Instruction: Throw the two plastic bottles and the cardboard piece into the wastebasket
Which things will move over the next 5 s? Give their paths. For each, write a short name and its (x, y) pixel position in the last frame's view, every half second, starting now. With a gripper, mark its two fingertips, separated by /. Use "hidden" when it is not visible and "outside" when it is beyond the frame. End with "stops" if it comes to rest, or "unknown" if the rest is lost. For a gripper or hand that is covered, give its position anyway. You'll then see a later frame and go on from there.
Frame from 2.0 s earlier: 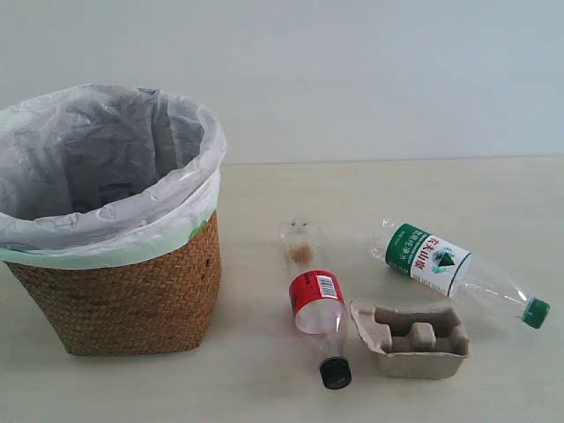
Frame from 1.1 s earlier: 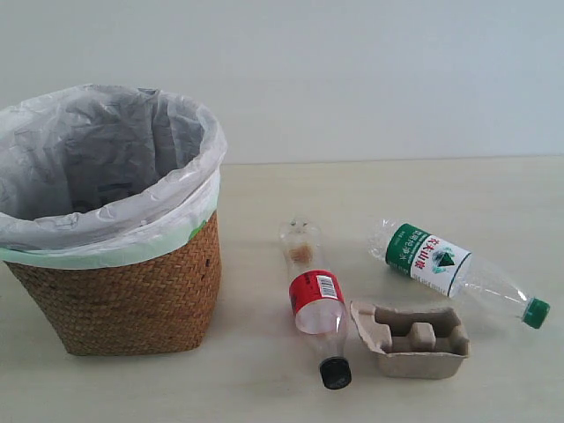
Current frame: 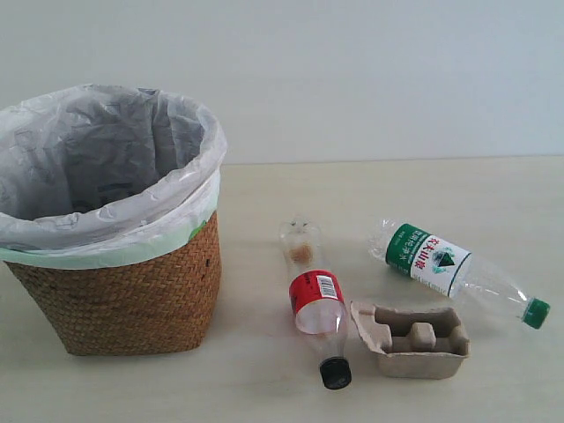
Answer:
green-label plastic bottle: (453, 271) (453, 271) (453, 271) (453, 271) (453, 271) (451, 274) (456, 277) (441, 150) (402, 97) (346, 93) (490, 126)
robot's right gripper: outside outside (557, 154)/(560, 153) (466, 234)/(504, 201) (431, 282)/(468, 246) (424, 301)/(461, 265) (437, 295)/(466, 271) (405, 139)/(448, 124) (364, 137)/(412, 129) (317, 104)/(367, 99) (455, 129)/(505, 135)

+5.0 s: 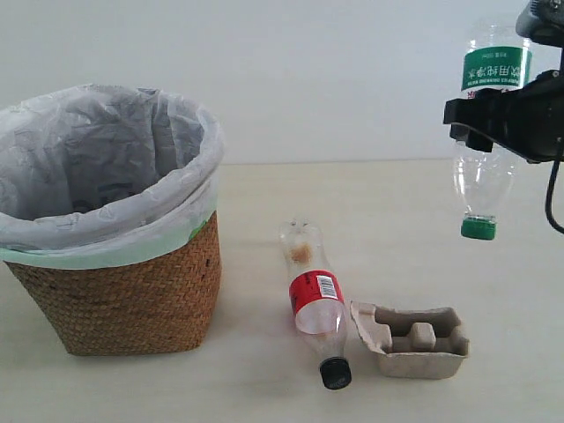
green-label plastic bottle: (490, 126) (528, 138) (561, 148) hidden hidden hidden hidden hidden hidden hidden hidden
red-label plastic bottle: (316, 300) (316, 300) (316, 300) (316, 300) (316, 300) (316, 300) (316, 300) (316, 300) (348, 253) (402, 176) hidden
robot's right gripper: (455, 129)/(505, 135) (494, 140)/(546, 145) (539, 151)/outside outside outside (359, 130)/(420, 119) (303, 247)/(358, 243) (286, 285)/(337, 278) (294, 301)/(333, 295) (319, 200)/(361, 198) outside

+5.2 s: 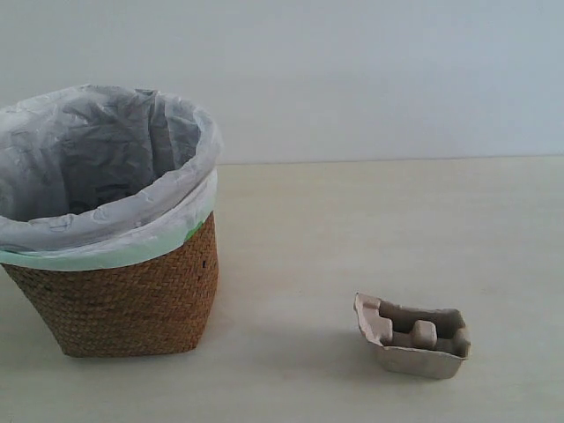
red-label plastic bottle: hidden (275, 64) (71, 102) (63, 212) (88, 218) (102, 220) stops
cardboard egg-carton piece: (413, 338) (413, 338) (413, 338) (413, 338) (413, 338) (413, 338) (413, 338) (413, 338) (413, 338) (412, 338) (484, 233)
robot's right gripper: outside (267, 62)/(315, 73) (245, 11)/(306, 8) (342, 104)/(397, 91) (391, 213)/(438, 190) (407, 300)/(439, 265) (408, 331)/(420, 283) (405, 352)/(414, 304) (404, 379)/(416, 320) (411, 368)/(416, 345) (367, 189)/(390, 179)

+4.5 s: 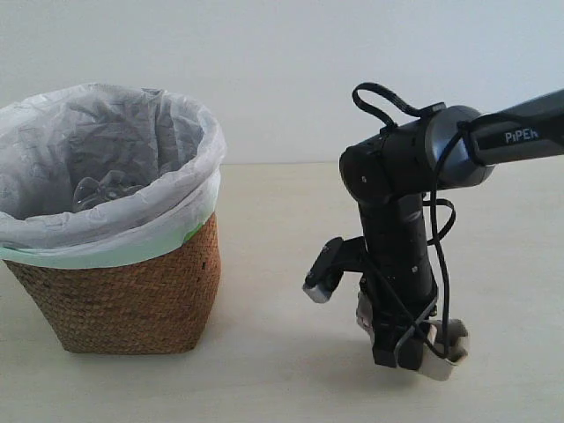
red-label plastic bottle: (102, 220) (102, 220) (103, 220) (107, 220) (112, 219) (116, 219) stops
cardboard egg-carton piece: (412, 338) (484, 233) (524, 145) (360, 163) (196, 180) (89, 198) (91, 203) stops
robot's right gripper: (411, 368)/(416, 345) (367, 189)/(390, 179) (550, 157)/outside outside (182, 24)/(235, 41) (259, 13)/(305, 18) (361, 52)/(362, 52) (420, 72)/(421, 72) outside outside outside

